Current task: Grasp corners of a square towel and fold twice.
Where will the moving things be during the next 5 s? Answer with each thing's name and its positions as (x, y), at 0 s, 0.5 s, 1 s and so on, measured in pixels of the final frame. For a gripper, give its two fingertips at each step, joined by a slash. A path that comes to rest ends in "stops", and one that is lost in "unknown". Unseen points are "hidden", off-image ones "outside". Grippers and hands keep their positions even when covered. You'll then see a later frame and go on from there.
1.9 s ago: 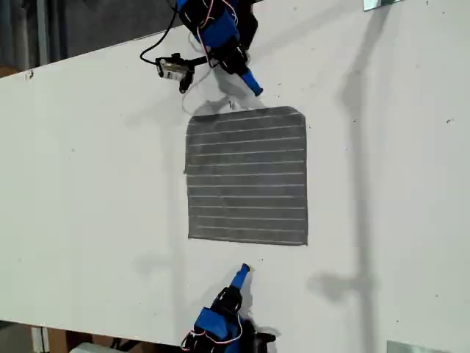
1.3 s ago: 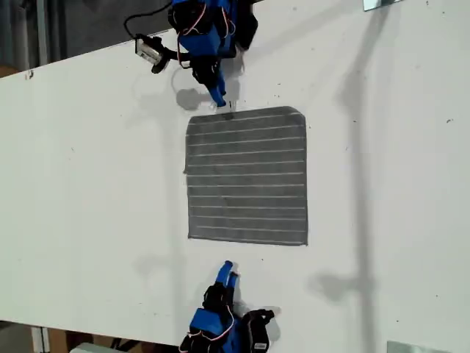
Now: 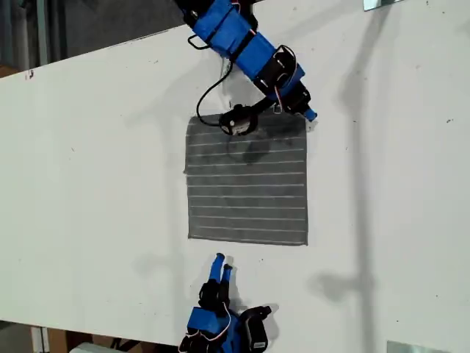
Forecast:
gray striped towel: (247, 176) (247, 177) (248, 179) (248, 179) (247, 176) (246, 176) (246, 176) (247, 176) (247, 176) (245, 178) (226, 181)
robot's left gripper: (229, 263)/(226, 256) (229, 263)/(226, 256) (230, 263)/(227, 256) (233, 262)/(231, 255) (238, 262)/(235, 257) (266, 262)/(268, 252) (291, 245)/(296, 234) (302, 231)/(307, 220) (304, 228)/(304, 228) (294, 239)/(294, 239) (249, 237)/(249, 237)
robot's right gripper: (300, 105)/(291, 91) (290, 109)/(280, 92) (289, 112)/(281, 96) (297, 120)/(296, 117) (287, 116)/(287, 115) (285, 116)/(285, 115) (286, 115)/(286, 115) (287, 114)/(287, 114) (289, 115)/(288, 114) (281, 112)/(281, 112) (241, 124)/(241, 123)

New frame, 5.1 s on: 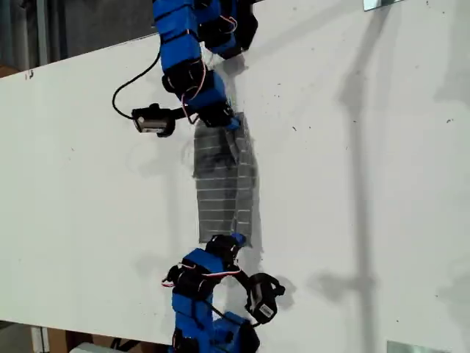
gray striped towel: (223, 181) (220, 182) (218, 182) (218, 182) (219, 182) (219, 183) (219, 183) (218, 182) (218, 173) (215, 152) (215, 145)
robot's left gripper: (241, 236)/(241, 236) (209, 240)/(209, 240) (208, 240)/(208, 240) (223, 243)/(223, 243) (226, 243)/(227, 242) (219, 240)/(223, 227) (215, 249)/(217, 235) (219, 249)/(222, 236) (224, 256)/(226, 243) (233, 251)/(234, 239) (228, 253)/(230, 240)
robot's right gripper: (233, 125)/(233, 124) (206, 127)/(206, 126) (206, 122)/(205, 122) (225, 114)/(225, 113) (227, 110)/(227, 108) (223, 107)/(219, 89) (218, 114)/(213, 94) (215, 117)/(211, 103) (217, 122)/(217, 121) (209, 94)/(209, 93) (208, 90)/(208, 89)

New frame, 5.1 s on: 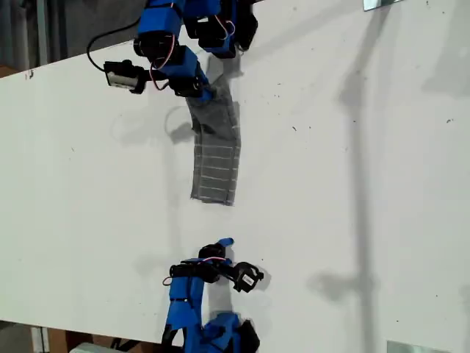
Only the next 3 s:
gray striped towel: (215, 143) (216, 159) (215, 165) (214, 170) (215, 174) (216, 177) (216, 177)
robot's left gripper: (226, 253)/(227, 240) (225, 261)/(226, 247) (227, 281)/(223, 269) (227, 279)/(222, 268) (229, 277)/(225, 266) (231, 273)/(227, 263) (228, 272)/(224, 262)
robot's right gripper: (206, 98)/(206, 97) (207, 135)/(207, 134) (205, 154)/(204, 153) (203, 176)/(203, 176) (204, 188)/(197, 177) (180, 141)/(176, 125) (218, 101)/(222, 86)

